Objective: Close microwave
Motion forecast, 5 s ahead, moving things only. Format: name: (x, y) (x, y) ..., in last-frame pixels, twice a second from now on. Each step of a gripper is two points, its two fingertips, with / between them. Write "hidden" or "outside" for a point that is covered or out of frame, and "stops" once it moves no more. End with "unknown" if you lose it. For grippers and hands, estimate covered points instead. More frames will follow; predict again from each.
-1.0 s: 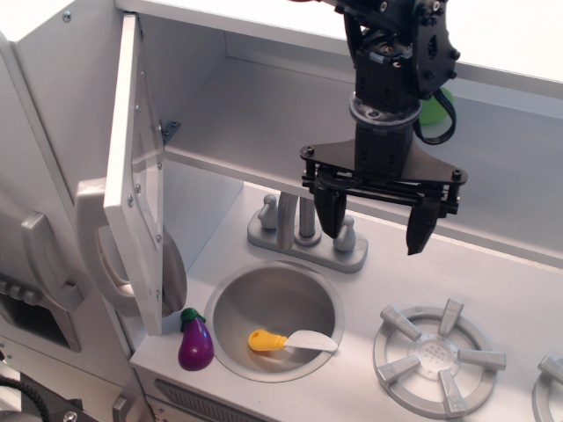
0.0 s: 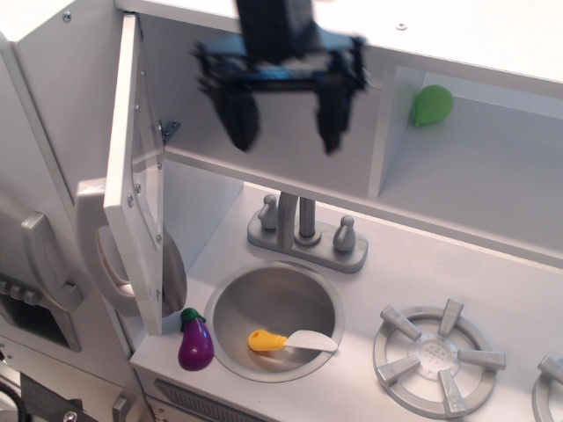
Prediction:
white microwave door: (134, 179) (134, 179) (134, 179) (144, 178) (172, 171) (227, 152) (234, 148) (237, 146) (241, 143) (259, 120) (262, 110)
black robot gripper: (245, 151)/(330, 153) (149, 114)/(234, 114) (83, 136)/(170, 145) (107, 148)/(192, 153) (150, 149)/(233, 149) (211, 134)/(296, 129) (199, 161)/(292, 166) (158, 171)/(241, 180) (172, 167)/(247, 174) (229, 132)/(299, 132) (246, 119)/(313, 120)

